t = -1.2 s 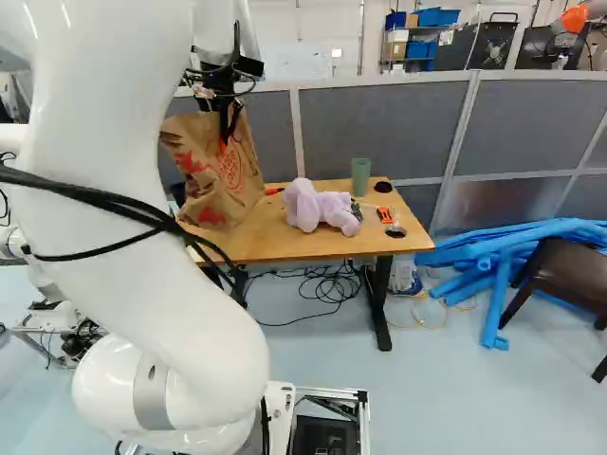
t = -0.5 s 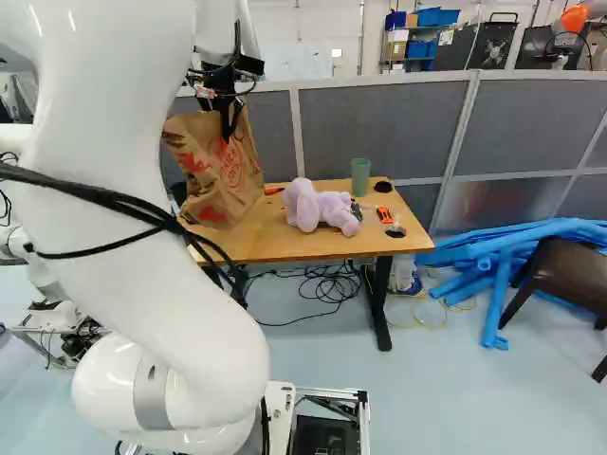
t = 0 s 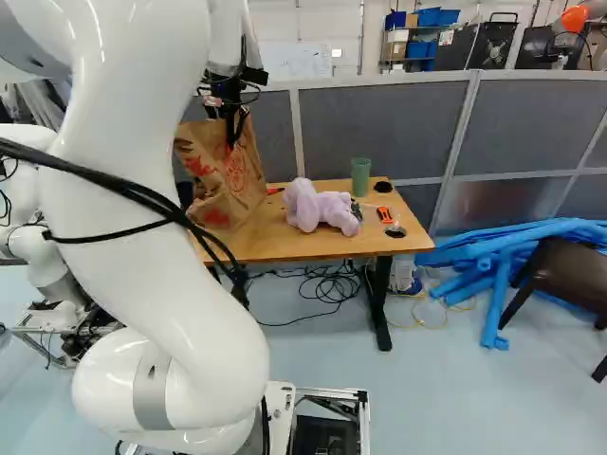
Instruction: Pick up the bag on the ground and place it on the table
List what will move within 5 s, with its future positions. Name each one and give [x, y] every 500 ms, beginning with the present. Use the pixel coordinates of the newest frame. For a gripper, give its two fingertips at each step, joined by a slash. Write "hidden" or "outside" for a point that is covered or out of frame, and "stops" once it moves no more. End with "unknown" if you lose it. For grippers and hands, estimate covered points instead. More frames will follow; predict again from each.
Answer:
brown paper bag with red print: [222, 174] [227, 183] [232, 191] [235, 194] [235, 195] [233, 195] [233, 195] [231, 195] [230, 195] [234, 194] [244, 190]
black robot gripper: [230, 148]/[233, 150] [235, 157]/[239, 159] [240, 164]/[244, 166] [242, 168]/[246, 170] [234, 166]/[254, 170] [223, 163]/[263, 169] [219, 162]/[265, 168] [215, 159]/[262, 167] [213, 157]/[261, 164] [214, 154]/[262, 160] [215, 153]/[262, 159]

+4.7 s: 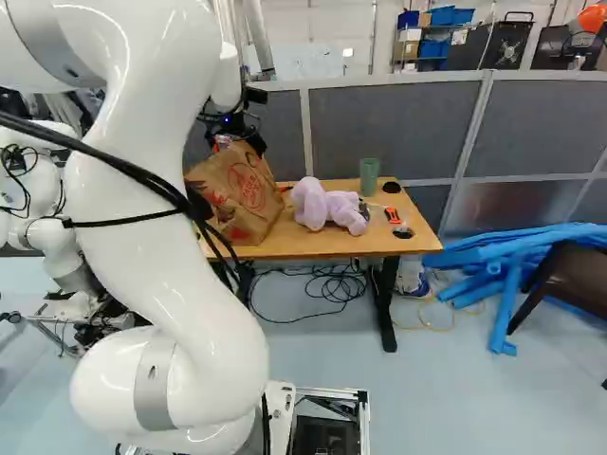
brown paper bag with red print: [236, 193] [249, 188] [261, 180] [270, 173] stops
black robot gripper: [214, 154]/[262, 159] [215, 153]/[262, 158] [215, 153]/[262, 159] [215, 153]/[262, 159] [216, 153]/[262, 159] [219, 155]/[264, 161] [230, 159]/[272, 166] [241, 164]/[279, 171] [252, 171]/[287, 178] [263, 182]/[297, 189] [272, 194]/[304, 200]

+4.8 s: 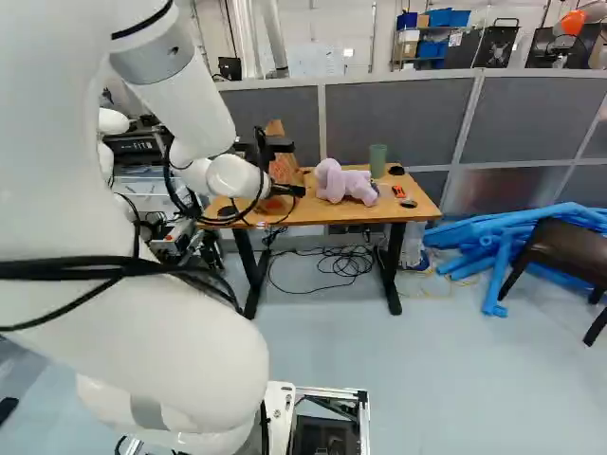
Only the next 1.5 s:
black robot gripper: [270, 189]/[303, 195] [274, 201]/[307, 206] [276, 211]/[309, 216] [276, 217]/[309, 221]

